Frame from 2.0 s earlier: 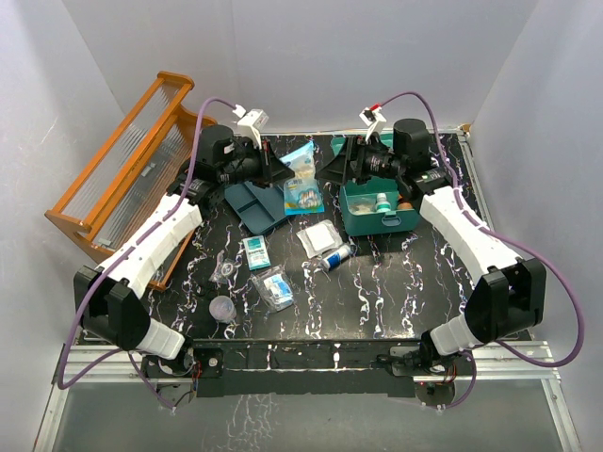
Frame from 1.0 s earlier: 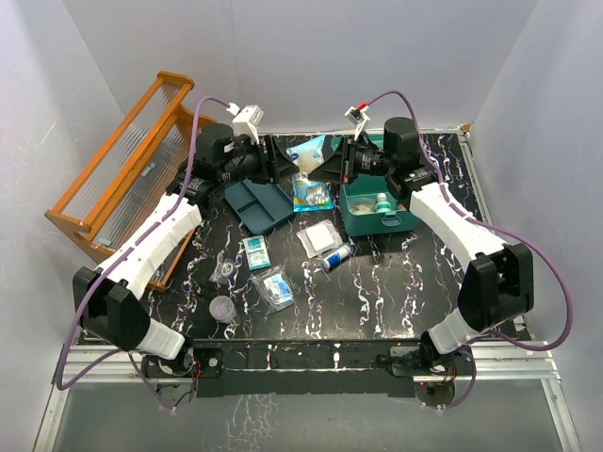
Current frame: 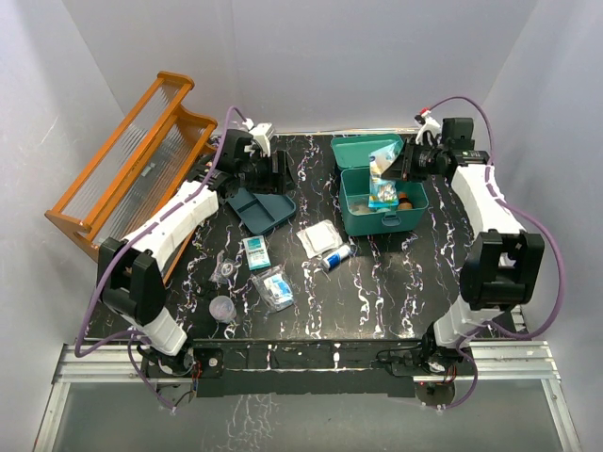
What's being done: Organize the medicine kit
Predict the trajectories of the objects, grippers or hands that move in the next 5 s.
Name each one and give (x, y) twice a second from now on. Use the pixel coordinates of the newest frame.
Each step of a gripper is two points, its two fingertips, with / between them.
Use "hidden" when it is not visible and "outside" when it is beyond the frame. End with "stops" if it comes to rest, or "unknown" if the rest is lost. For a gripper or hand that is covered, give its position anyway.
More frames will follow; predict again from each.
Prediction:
blue and clear cotton swab bag: (383, 176) (376, 185) (365, 191) (360, 195) stops
robot's right gripper: (384, 175)/(384, 175) (378, 185)/(379, 185) (363, 193)/(363, 194) (356, 200)/(357, 201) (352, 194)/(365, 196) (358, 186)/(368, 188) (360, 196)/(363, 197) (366, 195)/(373, 196) (361, 205)/(366, 205) (364, 190)/(374, 193) (359, 190)/(368, 192)

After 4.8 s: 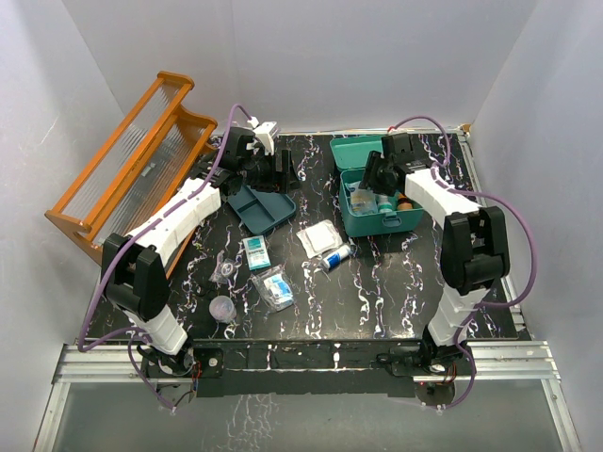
robot's left gripper: (282, 184)/(301, 186) (282, 184)/(301, 186) (282, 184)/(301, 186) (282, 191)/(302, 193) (298, 225)/(315, 223) (300, 243)/(315, 237) (307, 238)/(309, 237) (303, 236)/(305, 236) (308, 225)/(319, 222) (304, 234)/(318, 230) (308, 233)/(314, 231)
robot's right gripper: (362, 186)/(372, 189) (357, 200)/(364, 203) (360, 192)/(368, 196) (366, 189)/(374, 193) (377, 175)/(386, 180) (383, 187)/(391, 192) (383, 187)/(392, 192) (374, 187)/(382, 191) stops

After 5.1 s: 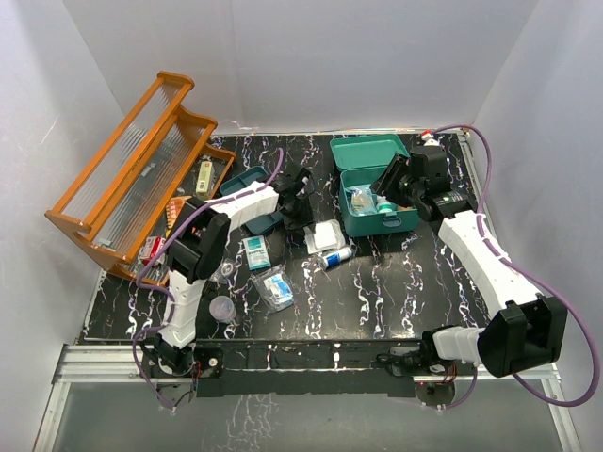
white gauze packet: (324, 237) (326, 235) (323, 235) (318, 235) (317, 234) (318, 234) (317, 224) (316, 203) (315, 182) (322, 173) (340, 171)
robot's left gripper: (307, 234)/(314, 231) (310, 232)/(312, 231) (308, 233)/(308, 233) (298, 229)/(302, 229) (299, 231)/(314, 227) (302, 235)/(310, 233) (301, 233)/(301, 233) (289, 214)/(289, 214) (297, 176)/(297, 176) (302, 171)/(302, 171) (285, 171)/(297, 172)
robot's right gripper: (374, 185)/(382, 189) (374, 185)/(382, 189) (374, 185)/(382, 189) (374, 186)/(382, 190) (374, 190)/(382, 194) (374, 190)/(382, 194) (374, 190)/(382, 194) (357, 187)/(373, 193) (324, 183)/(339, 187) (318, 169)/(324, 170) (331, 167)/(331, 167)

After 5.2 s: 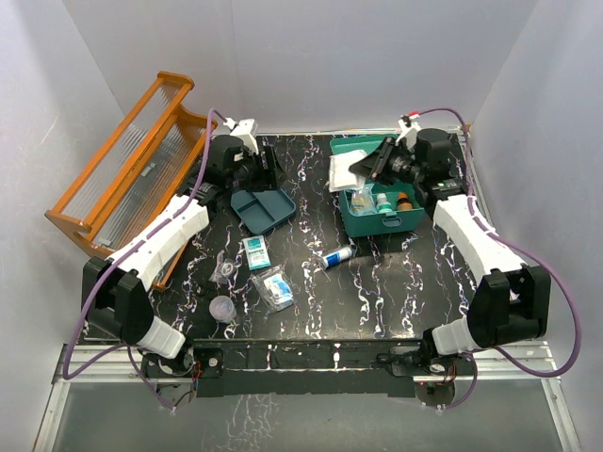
white gauze packet: (348, 170) (372, 179) (373, 188) (362, 196) (364, 199) (365, 202) stops
robot's left gripper: (270, 177)/(288, 176) (268, 184)/(291, 186) (267, 180)/(289, 182) (269, 181)/(292, 183) (270, 179)/(293, 181) (271, 178)/(294, 180) (271, 178)/(294, 180) (271, 178)/(294, 180) (256, 188)/(284, 186) (228, 227)/(255, 222) (206, 222)/(234, 213)
robot's right gripper: (352, 167)/(352, 167) (390, 175)/(391, 175) (371, 190)/(372, 191) (357, 193)/(364, 197) (372, 196)/(379, 198) (364, 181)/(375, 183) (360, 199)/(371, 201) (357, 202)/(369, 204) (362, 171)/(378, 174) (318, 190)/(335, 191) (279, 272)/(295, 263)

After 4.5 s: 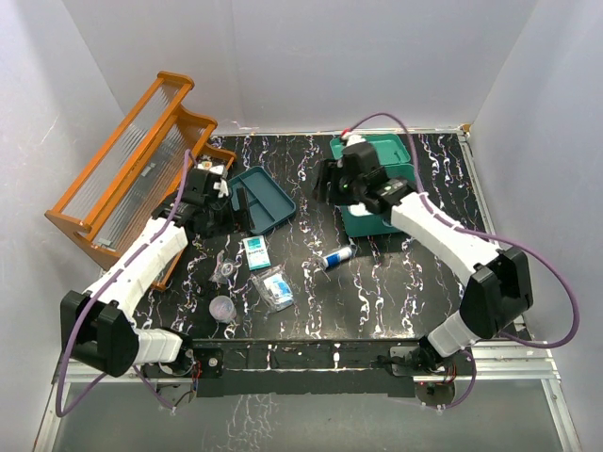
clear zip bag of blue wipes: (274, 288) (274, 287) (274, 285) (273, 284) (275, 282) (276, 280) (278, 273) (308, 214) (358, 192) (383, 198) (382, 201)
robot's left gripper: (227, 232)/(253, 226) (204, 220)/(232, 211) (200, 217)/(228, 208) (198, 216)/(226, 207) (196, 216)/(225, 207) (195, 216)/(224, 206) (196, 215)/(225, 206) (203, 211)/(232, 203) (227, 197)/(253, 190) (242, 191)/(267, 185) (248, 190)/(272, 184)
robot's right gripper: (313, 194)/(329, 195) (279, 278)/(294, 268) (276, 300)/(290, 290) (274, 291)/(288, 282) (267, 281)/(283, 272) (271, 286)/(286, 279) (278, 280)/(283, 277) (313, 211)/(320, 211) (379, 175)/(387, 176) (373, 189)/(383, 189) (372, 199)/(388, 199)

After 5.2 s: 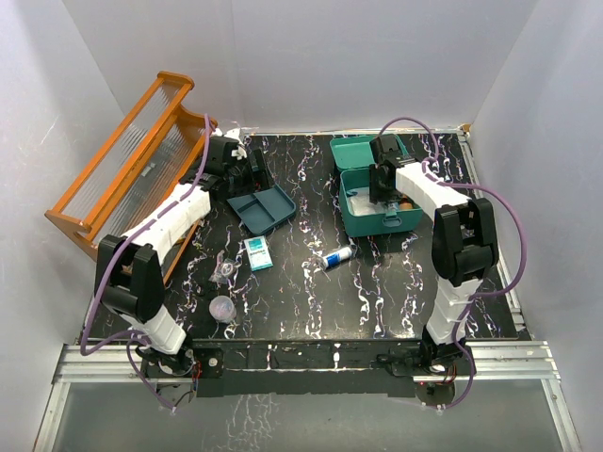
clear zip bag of blue wipes: (384, 202) (379, 201) (371, 201) (367, 201) stops
robot's left gripper: (250, 189)/(274, 182) (250, 187)/(274, 181) (250, 187)/(274, 181) (250, 186)/(274, 181) (250, 186)/(274, 181) (250, 186)/(274, 181) (250, 186)/(274, 181) (250, 185)/(275, 180) (254, 185)/(278, 180) (264, 195)/(287, 194) (266, 222)/(288, 223)
robot's right gripper: (377, 201)/(384, 201) (383, 191)/(383, 191) (363, 189)/(363, 189) (357, 188)/(365, 189) (371, 196)/(378, 196) (356, 210)/(363, 212) (363, 195)/(372, 197) (359, 201)/(371, 202) (357, 202)/(370, 204) (360, 178)/(378, 182) (329, 195)/(348, 196)

